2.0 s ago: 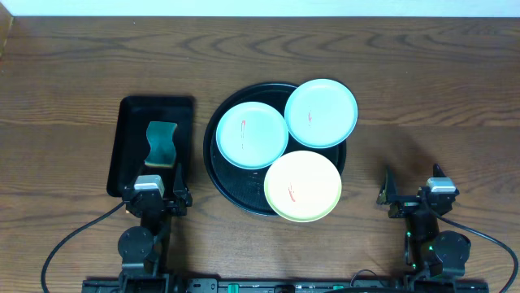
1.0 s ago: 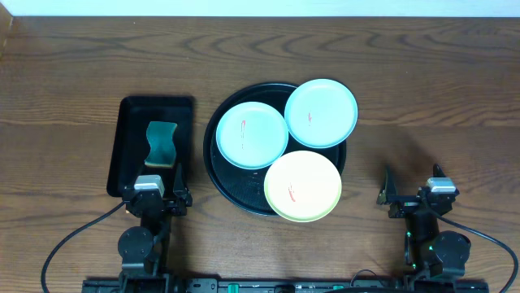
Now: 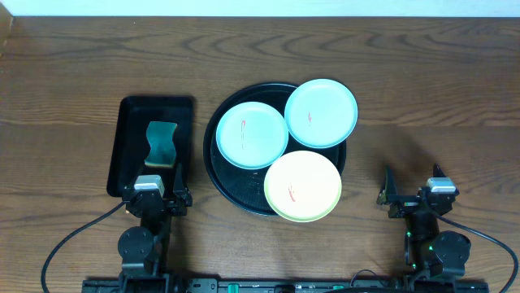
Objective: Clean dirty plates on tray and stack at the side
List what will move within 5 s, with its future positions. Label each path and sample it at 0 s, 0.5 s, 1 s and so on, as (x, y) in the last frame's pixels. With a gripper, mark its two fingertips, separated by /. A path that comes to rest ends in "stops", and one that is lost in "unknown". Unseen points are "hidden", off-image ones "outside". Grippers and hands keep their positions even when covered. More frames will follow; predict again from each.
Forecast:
robot's left gripper: (146, 168)/(179, 165) (146, 168)/(179, 165) (146, 168)/(179, 165) (146, 168)/(178, 165) (146, 168)/(178, 165) (145, 169)/(177, 165) (137, 141)/(171, 135) (135, 122)/(170, 116) (139, 121)/(173, 116) (116, 127)/(149, 115) (116, 129)/(149, 117)
robot's right gripper: (387, 166)/(432, 166) (387, 166)/(432, 166) (387, 166)/(432, 166) (387, 166)/(432, 166) (388, 166)/(433, 166) (390, 163)/(434, 164) (399, 130)/(446, 133) (383, 96)/(426, 95) (341, 98)/(367, 96) (292, 122)/(307, 124) (283, 137)/(292, 138)

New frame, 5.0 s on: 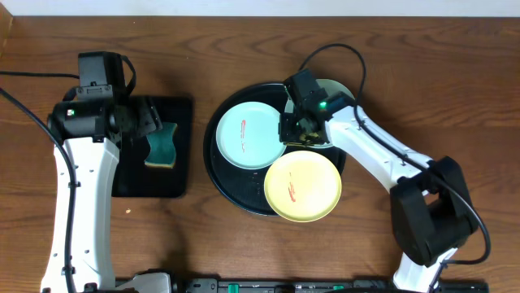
green and yellow sponge: (161, 144) (161, 144) (161, 144) (161, 144) (161, 144) (161, 145) (160, 143) (153, 120) (155, 117) (171, 116) (196, 113)
robot's left gripper: (116, 129)/(149, 117) (115, 129)/(148, 117) (119, 130)/(151, 120) (146, 140)/(171, 137) (149, 140)/(170, 138) (157, 145)/(169, 144) (161, 144)/(163, 144) (150, 114)/(152, 114) (155, 115)/(157, 114) (155, 115)/(157, 114) (188, 106)/(190, 105)

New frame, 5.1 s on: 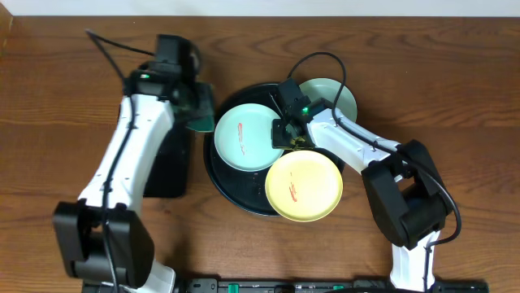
green and yellow sponge: (201, 112) (230, 129) (239, 142) (249, 136) (240, 137) (241, 138) (242, 143) (241, 155) (220, 128) (162, 108) (107, 111)
light blue plate: (249, 137) (249, 137) (249, 137) (249, 137) (249, 139) (249, 143) (249, 146) (249, 148) (249, 144) (244, 147) (232, 133)
light blue plate: (321, 112) (321, 112) (321, 112) (321, 112) (319, 111) (315, 108) (312, 105) (309, 104) (313, 107) stops
yellow plate: (304, 186) (304, 186) (304, 186) (304, 186) (306, 184) (311, 182) (315, 180) (317, 178) (313, 182) stops
robot's left gripper: (199, 108)/(202, 107) (231, 130)/(233, 129) (241, 138)/(243, 138) (245, 132)/(247, 131) (232, 144)/(234, 144) (258, 138)/(259, 137) (225, 142)/(227, 142) (244, 151)/(246, 151) (219, 128)/(221, 127) (159, 96)/(162, 96) (95, 108)/(97, 106)
robot's right gripper: (284, 141)/(284, 141) (284, 141)/(284, 141) (284, 141)/(284, 141) (284, 141)/(284, 141) (284, 141)/(284, 141) (284, 142)/(284, 142) (284, 142)/(284, 142) (283, 142)/(283, 142) (284, 143)/(284, 143) (276, 143)/(276, 143) (266, 122)/(266, 122)

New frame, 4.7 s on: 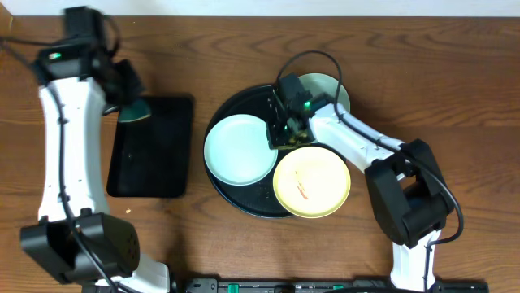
green and yellow sponge: (131, 103) (92, 117) (91, 119) (90, 120) (90, 120) (90, 120) (90, 120) (90, 120) (92, 122) (117, 116) (133, 110)
light blue plate: (240, 150) (227, 121) (185, 114) (152, 108) (151, 94) (150, 82) (155, 80) (166, 83) (208, 78) (329, 70) (398, 97)
robot's left gripper: (121, 98)/(123, 97) (84, 113)/(86, 111) (82, 116)/(84, 114) (82, 116)/(84, 115) (82, 116)/(84, 115) (82, 116)/(84, 115) (82, 116)/(84, 115) (82, 116)/(84, 115) (84, 119)/(86, 117) (111, 109)/(113, 107) (128, 104)/(131, 103)
robot's right gripper: (273, 141)/(273, 141) (260, 111)/(260, 111) (218, 99)/(218, 99) (187, 92)/(187, 92) (176, 73)/(176, 73) (176, 59)/(176, 59) (177, 59)/(177, 59) (186, 57)/(186, 57) (236, 57)/(236, 57) (376, 54)/(376, 54) (455, 107)/(455, 107)

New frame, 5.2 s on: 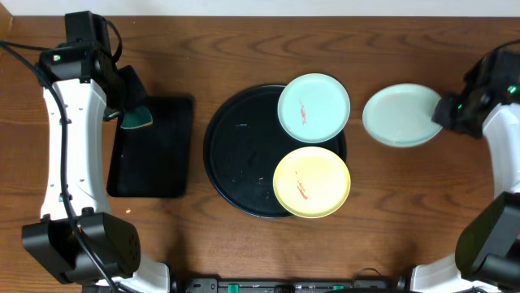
green and yellow sponge: (134, 110) (134, 109) (134, 109) (135, 110) (136, 110) (136, 110) (155, 113) (188, 123) (242, 160) (244, 168) (253, 163)
light blue plate: (404, 115) (387, 136) stops
yellow plate: (312, 182) (312, 182) (312, 182) (312, 182) (304, 180) (284, 174) (260, 159) (255, 163) stops
robot's left gripper: (128, 104)/(130, 103) (128, 103)/(130, 102) (128, 103)/(130, 102) (129, 104)/(131, 103) (129, 104)/(131, 103) (130, 104)/(132, 103) (145, 102)/(147, 101) (182, 116)/(184, 115) (238, 155)/(240, 154) (241, 163)/(243, 162) (246, 150)/(248, 150)
robot's right gripper: (442, 121)/(442, 121) (416, 143)/(427, 145) (390, 121)/(402, 123) (343, 165)/(354, 165) (346, 174)/(350, 174) (318, 164)/(318, 164) (289, 158)/(289, 158) stops

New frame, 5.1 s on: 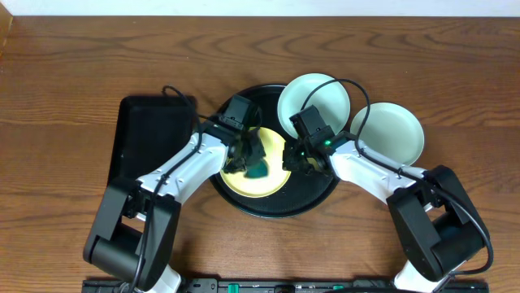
green and yellow sponge: (254, 162) (254, 170) (246, 173) (248, 163) (259, 163) (247, 172) (249, 160) (192, 153) (136, 146) (91, 140) (90, 140)
yellow plate: (255, 162) (255, 162) (256, 163) (254, 162) (254, 162) (254, 162) (253, 160) (242, 145) (230, 129) (212, 116) (173, 116)
robot's left gripper: (251, 156)/(253, 155) (247, 163)/(249, 163) (249, 169)/(251, 168) (241, 165)/(243, 164) (256, 158)/(258, 157) (248, 174)/(250, 173) (243, 155)/(245, 154) (197, 126)/(199, 125) (105, 125)/(107, 123) (82, 135)/(83, 133) (82, 135)/(84, 133)
robot's right gripper: (289, 161)/(289, 161) (289, 161)/(289, 161) (289, 161)/(289, 161) (289, 161)/(289, 161) (289, 161)/(289, 161) (288, 161)/(288, 161) (288, 160)/(288, 160) (286, 160)/(286, 160) (279, 137)/(279, 137) (243, 94)/(243, 94) (196, 86)/(196, 86)

